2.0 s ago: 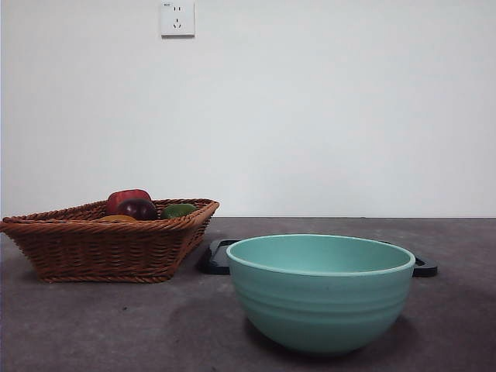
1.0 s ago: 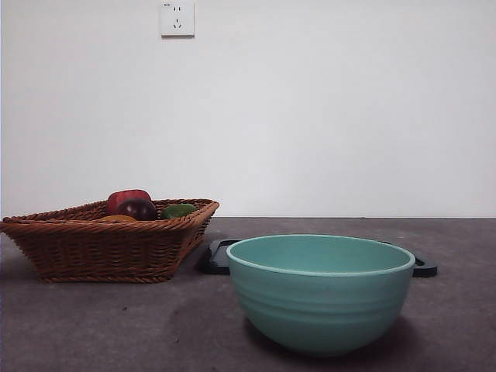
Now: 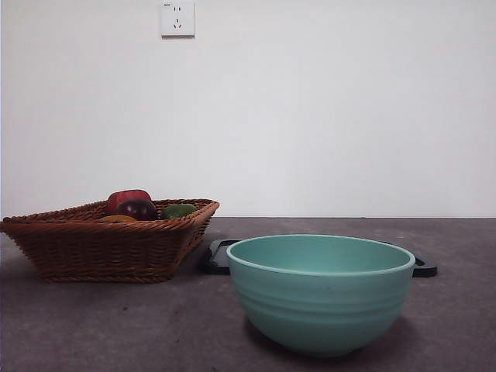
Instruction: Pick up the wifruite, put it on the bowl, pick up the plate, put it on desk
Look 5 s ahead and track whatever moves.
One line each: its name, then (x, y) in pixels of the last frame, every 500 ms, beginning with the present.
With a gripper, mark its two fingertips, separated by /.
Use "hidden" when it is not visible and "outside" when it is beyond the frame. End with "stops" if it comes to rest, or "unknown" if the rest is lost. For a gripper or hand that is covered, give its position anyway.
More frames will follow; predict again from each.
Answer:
orange fruit: (115, 234) (115, 234) (115, 234) (115, 234) (115, 234) (115, 234) (115, 234) (115, 234) (114, 234) (102, 201) (87, 83)
left gripper: outside outside outside outside outside (6, 84)/(86, 22) (46, 146)/(128, 118) (78, 211)/(154, 196) (86, 232)/(143, 224) (77, 206)/(130, 201) (62, 119)/(122, 119)

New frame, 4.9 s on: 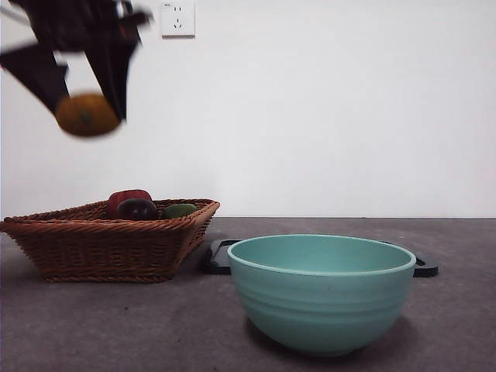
orange fruit: (88, 115) (88, 6) (207, 66) (295, 159) (313, 271) (316, 286) (320, 293) stops
left gripper: (62, 119)/(122, 119) outside outside (259, 176)/(345, 167) (277, 283)/(359, 290) (276, 283)/(369, 287) (277, 235)/(408, 233) outside outside outside outside

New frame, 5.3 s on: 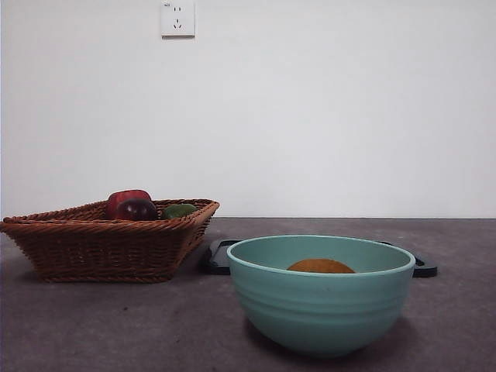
orange fruit: (320, 293) (320, 293) (317, 293) (318, 292) (325, 258) (316, 220) (301, 239) hidden hidden hidden hidden
teal bowl: (321, 293) (321, 293) (321, 293) (328, 293) (334, 258) (321, 216) (303, 234) stops
right gripper: outside (378, 179)/(474, 219) (371, 231)/(457, 256) (374, 286)/(424, 290) (384, 252)/(392, 251) (365, 210)/(372, 210) (341, 229)/(349, 230) (338, 168)/(399, 174) (400, 33)/(479, 40) outside outside

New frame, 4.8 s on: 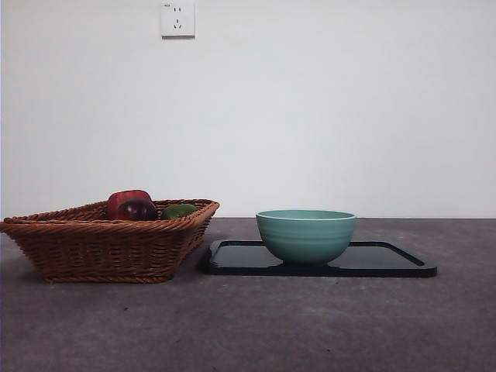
left gripper: outside outside outside (204, 93)/(310, 29) (246, 156)/(331, 136) (271, 198)/(346, 190) (276, 219)/(347, 216) (277, 231)/(344, 230) (285, 236)/(331, 236) (288, 230)/(329, 228) (283, 168)/(327, 165)

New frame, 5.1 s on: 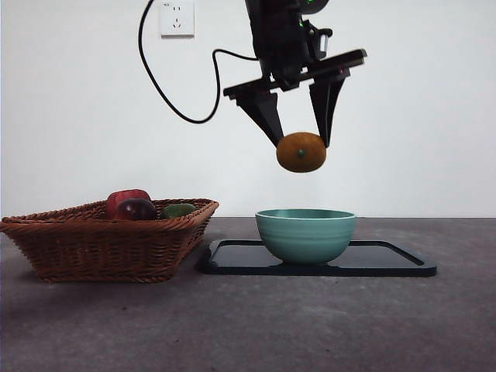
orange fruit: (301, 152) (296, 93) (161, 45) (100, 154) (121, 215) (122, 236) stops
left gripper: (281, 150)/(326, 147) (275, 93)/(321, 85) (138, 39)/(192, 41) (80, 153)/(131, 152) (101, 215)/(149, 214) (96, 232)/(150, 230) (77, 107)/(153, 92) outside outside outside outside

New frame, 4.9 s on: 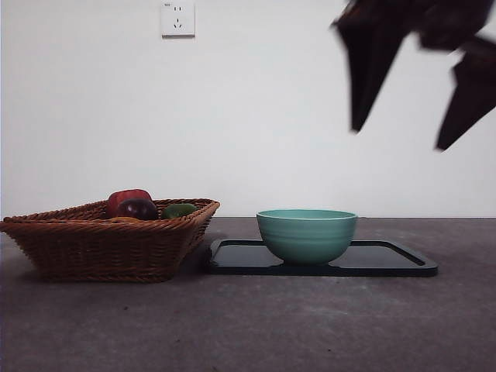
teal bowl: (306, 236) (306, 236) (306, 236) (319, 197) (332, 190) (340, 286) (339, 294) stops
right gripper: (356, 131)/(439, 150) (328, 182)/(403, 196) (331, 220)/(367, 227) (359, 191)/(366, 192) (378, 183)/(385, 182) (388, 280)/(396, 277) (344, 244)/(404, 254) (381, 16)/(452, 73) outside outside outside

